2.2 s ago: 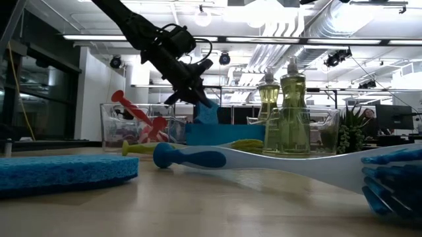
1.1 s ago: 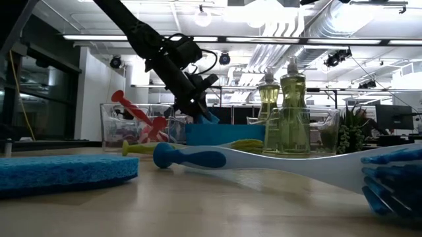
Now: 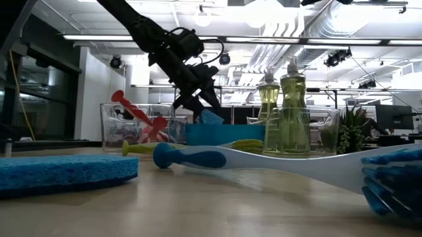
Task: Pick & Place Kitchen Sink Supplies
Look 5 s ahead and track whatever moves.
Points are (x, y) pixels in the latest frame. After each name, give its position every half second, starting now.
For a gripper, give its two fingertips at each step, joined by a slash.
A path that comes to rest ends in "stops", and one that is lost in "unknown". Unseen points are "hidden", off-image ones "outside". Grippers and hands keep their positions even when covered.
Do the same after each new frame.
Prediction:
green and white dish brush: (194, 147) (194, 147) (194, 147) (194, 147) (194, 147) (194, 147) (194, 147) (195, 141) (190, 110) (185, 79) (155, 43)
robot's left gripper: (207, 112)/(216, 105) (202, 102)/(210, 97) (211, 71)/(212, 64) (190, 42)/(185, 34) (157, 26)/(148, 15) (132, 33)/(121, 21) (126, 36)/(114, 24) (126, 36)/(114, 24) (125, 36)/(114, 23) (132, 20)/(118, 0) (152, 2)/outside
robot's right gripper: outside/(300, 3) outside/(300, 3) outside/(294, 1) outside/(245, 5) (215, 60)/(217, 68) (211, 123)/(213, 122) (215, 151)/(216, 146) (223, 157)/(222, 154) (222, 153)/(223, 152) (212, 96)/(212, 94) (225, 29)/(222, 26)

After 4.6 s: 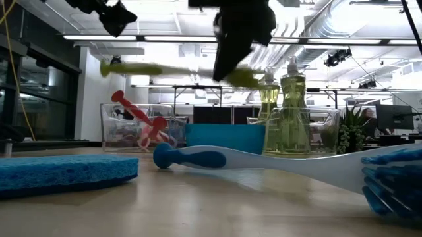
green and white dish brush: (184, 72) (148, 36) (112, 0) hidden hidden hidden hidden (153, 3) (166, 4) (165, 14) (161, 37)
robot's left gripper: (136, 16)/outside outside outside outside outside outside outside outside outside outside (167, 38)/(167, 36)
robot's right gripper: (215, 82)/(214, 80) (223, 16)/(220, 12) outside outside outside outside outside outside outside outside outside

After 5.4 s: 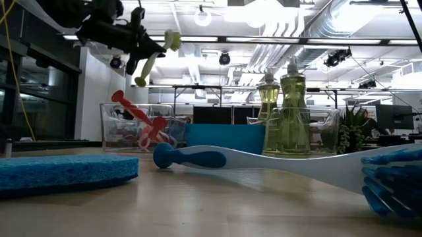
green and white dish brush: (157, 56) (146, 72) (134, 70) (122, 74) (133, 82) (132, 87) (137, 95) (140, 107) (143, 116) stops
robot's left gripper: (163, 54)/(164, 52) (155, 71)/(155, 69) (147, 67)/(147, 65) (129, 74)/(130, 73) (146, 85)/(147, 84) (139, 95)/(140, 94) (143, 103)/(145, 102) (145, 104)/(148, 102) (147, 101)/(154, 96) (153, 77)/(156, 72) (157, 44)/(156, 39)
robot's right gripper: outside outside outside (249, 2)/(261, 3) (253, 18)/(263, 17) (259, 23)/(267, 21) (259, 23)/(267, 22) (260, 24)/(267, 21) (260, 24)/(267, 22) (261, 23)/(269, 23) (270, 9)/(280, 16)

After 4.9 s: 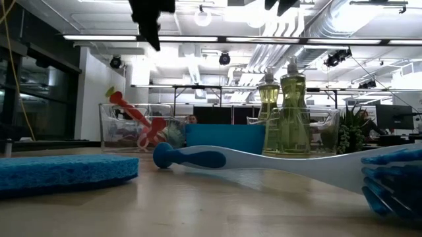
blue and white dish brush: (303, 169) (303, 169) (303, 169) (303, 169) (303, 169) (303, 169) (303, 169) (304, 168) (306, 162) (301, 131) (285, 95)
robot's left gripper: (156, 51)/(155, 46) (161, 19)/(156, 14) (147, 21)/(139, 16) (121, 30)/(112, 19) (115, 33)/(104, 21) (113, 34)/(102, 22) (113, 34)/(101, 22) (113, 34)/(102, 22) (112, 34)/(101, 22) (113, 33)/(102, 21) (122, 16)/(112, 1)
robot's right gripper: (268, 12)/(278, 17) outside/(277, 5) outside/(282, 11) outside/(282, 24) (288, 76)/(313, 98) (267, 123)/(300, 133) (284, 198)/(321, 201) (294, 203)/(324, 204) (312, 204)/(319, 203) (308, 171)/(313, 171) (293, 112)/(295, 112)

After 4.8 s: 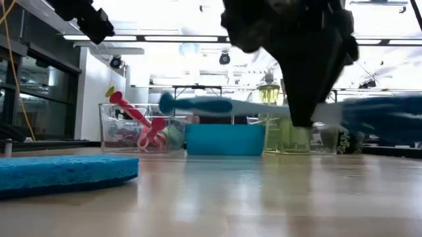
blue and white dish brush: (298, 113) (265, 69) (240, 32) (232, 14) hidden hidden hidden hidden hidden hidden (167, 1)
robot's left gripper: (115, 30)/(104, 17) (131, 5)/outside (155, 5)/outside outside (188, 1)/outside (188, 1)/outside outside outside outside outside outside
robot's right gripper: (298, 130)/(301, 130) (280, 87)/(281, 87) (263, 50)/(261, 49) (254, 31)/(251, 28) (246, 21)/(243, 18) outside outside outside outside outside outside

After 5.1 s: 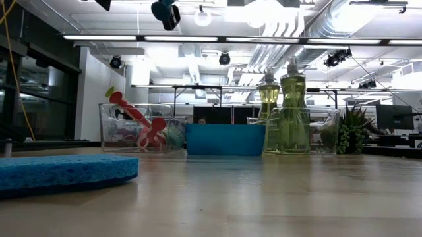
blue and white dish brush: (167, 1) (174, 1) (178, 4) (175, 16) (166, 39) (151, 60) (141, 77) (147, 79) (148, 84) (145, 86) (141, 87)
robot's left gripper: outside outside outside (185, 9)/(184, 6) (176, 37)/(175, 34) (159, 61)/(159, 58) (153, 77)/(154, 74) (157, 82)/(158, 79) (158, 86)/(159, 83) (149, 87)/(151, 84) (149, 91)/(150, 88)
robot's right gripper: outside outside outside outside (241, 2)/(251, 7) (244, 7)/(254, 11) (244, 6)/(253, 10) (244, 7)/(253, 12) (248, 10)/(257, 16) (253, 8)/(262, 14) (251, 7)/(261, 13)

